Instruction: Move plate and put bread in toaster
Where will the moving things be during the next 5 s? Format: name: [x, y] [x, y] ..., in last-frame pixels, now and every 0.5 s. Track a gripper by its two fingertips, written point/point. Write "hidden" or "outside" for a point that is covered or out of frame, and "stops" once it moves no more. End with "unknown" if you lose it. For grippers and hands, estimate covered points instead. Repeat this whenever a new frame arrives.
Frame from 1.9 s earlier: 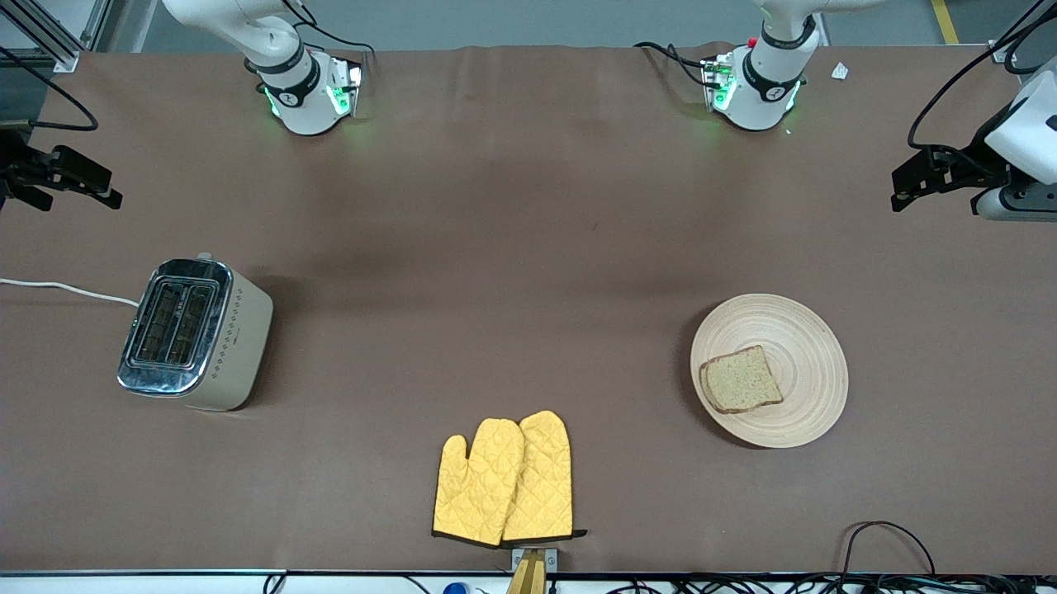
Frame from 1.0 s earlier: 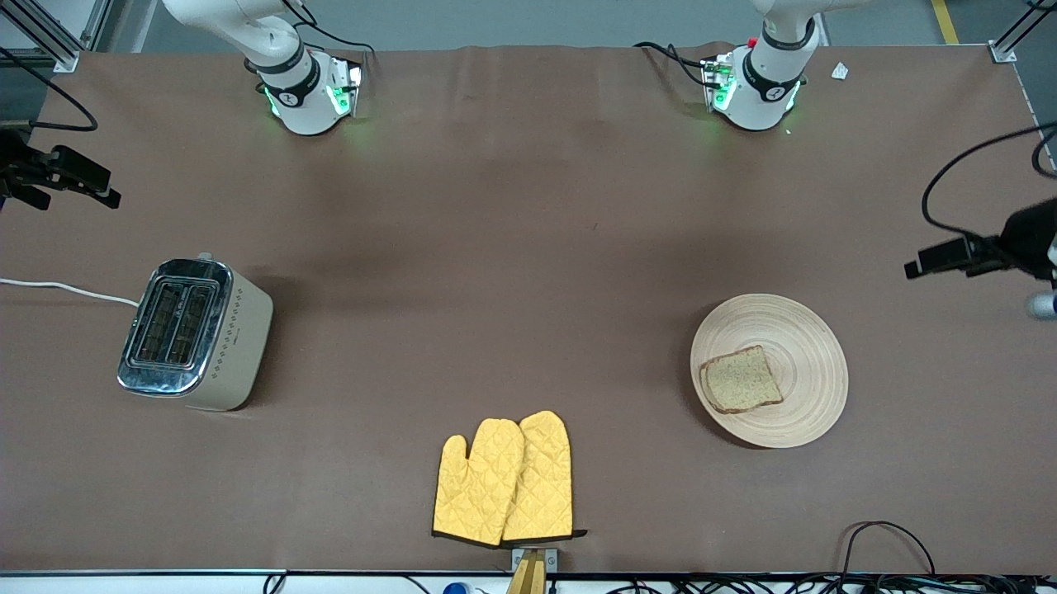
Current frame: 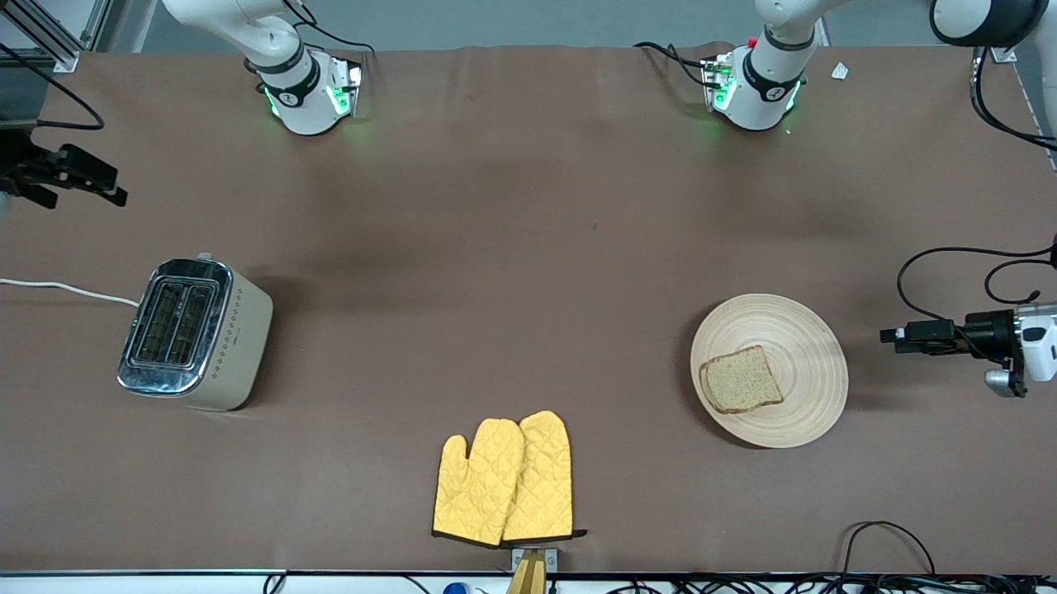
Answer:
round wooden plate: [770, 370] [770, 370] [770, 370] [770, 370] [770, 370] [765, 370] [738, 369] [682, 355] [608, 349] [534, 350] [480, 333]
slice of bread: [740, 380] [740, 380] [740, 380] [740, 380] [740, 380] [735, 380] [706, 375] [649, 359] [574, 352] [500, 354] [449, 338]
robot's left gripper: [882, 338]/[897, 348] [858, 343]/[865, 354] [844, 350]/[847, 358] [838, 356]/[841, 361] [832, 359]/[833, 363] [829, 362]/[830, 363] [803, 367]/[803, 368] [748, 358]/[748, 360] [680, 358]/[681, 359] [589, 354]/[591, 355] [541, 334]/[543, 335]
robot's right gripper: [59, 204]/[123, 201] [130, 245]/[187, 245] [183, 267]/[237, 272] [224, 279]/[276, 282] [202, 238]/[260, 241] [220, 239]/[280, 240] [270, 243]/[325, 248] [315, 257]/[370, 260] [312, 260]/[366, 264] [342, 304]/[391, 312] [331, 335]/[373, 351]

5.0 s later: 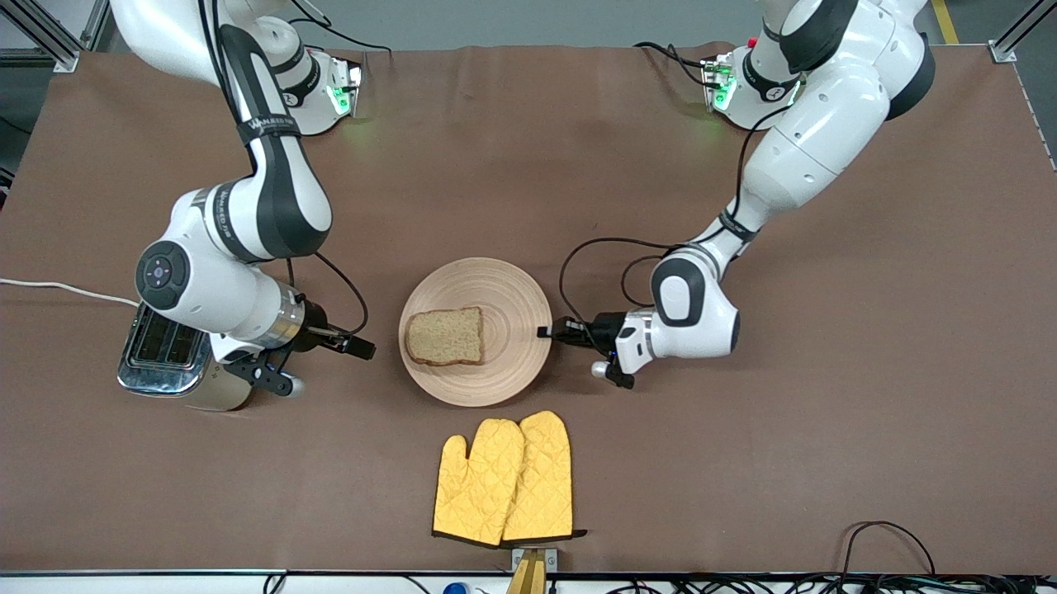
round wooden plate: [476, 332] [459, 317] stops
robot's left gripper: [537, 332]/[539, 333] [520, 317]/[523, 319] [536, 334]/[551, 339] [633, 377]/[655, 381] [752, 387]/[782, 392] [864, 363]/[904, 366] [929, 300]/[986, 301] [959, 256]/[1026, 255] [953, 191]/[1029, 185] [901, 165]/[972, 152] [878, 166]/[947, 158]
robot's right gripper: [329, 336]/[371, 352] [333, 342]/[374, 357] [363, 337]/[405, 348] [368, 343]/[414, 342] [371, 338]/[412, 336] [376, 327]/[416, 325] [381, 323]/[415, 322] [382, 322]/[412, 322] [384, 321]/[411, 321] [387, 319]/[412, 320] [393, 319]/[409, 320]

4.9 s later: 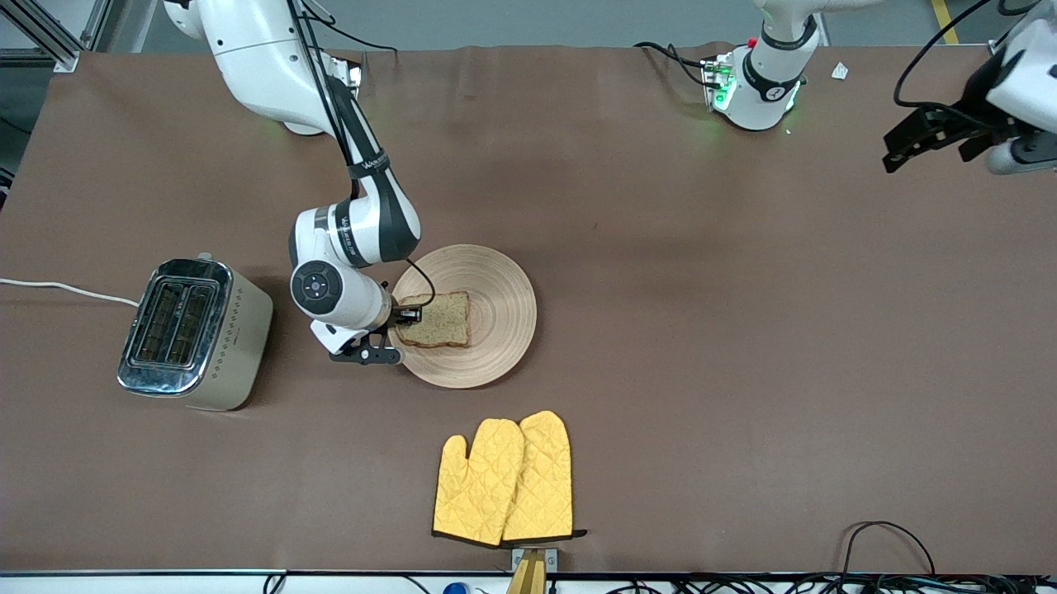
slice of bread: [433, 320] [433, 320] [428, 320] [363, 315] [297, 311] [203, 302] [148, 298] [141, 305] [152, 311] [162, 316] [171, 320]
robot's left gripper: [891, 167]/[960, 157] [852, 164]/[922, 162] [871, 175]/[944, 180] [877, 184]/[949, 188] [885, 191]/[957, 194] stops
robot's right gripper: [392, 320]/[408, 320] [394, 319]/[409, 319] [401, 320]/[403, 320] [372, 313]/[374, 313] [260, 289]/[262, 289] [173, 263]/[176, 264] [119, 285]/[121, 285] [130, 293]/[132, 293] [147, 297]/[149, 298] [161, 299]/[162, 300] [162, 306]/[164, 307]

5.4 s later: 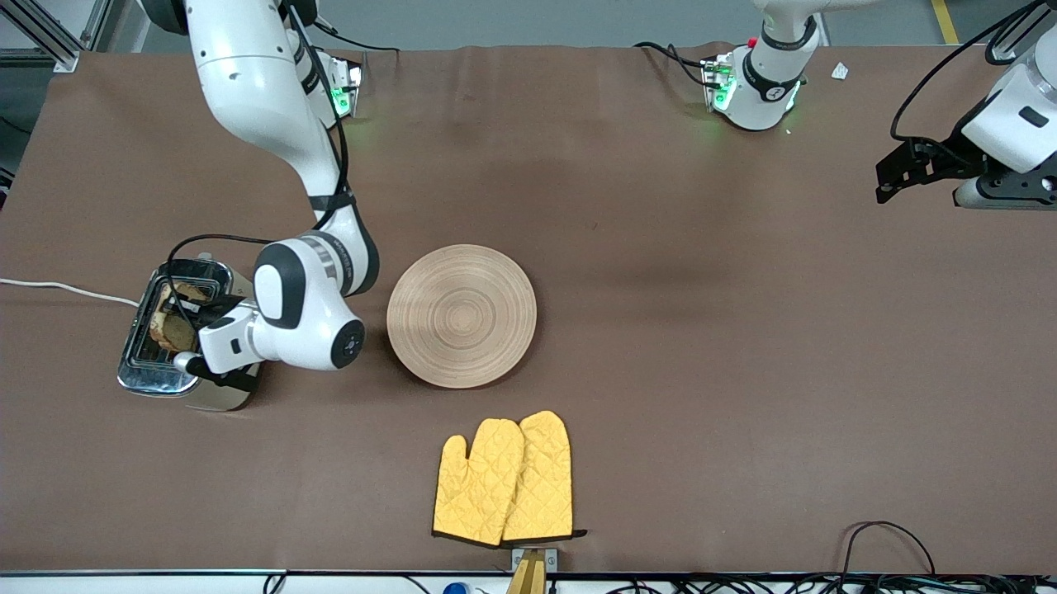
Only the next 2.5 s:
robot's right gripper: [162, 306]/[164, 306] [163, 308]/[172, 312] [176, 305]/[223, 325] [156, 262]/[217, 292] [53, 248]/[122, 260] [21, 233]/[94, 240]

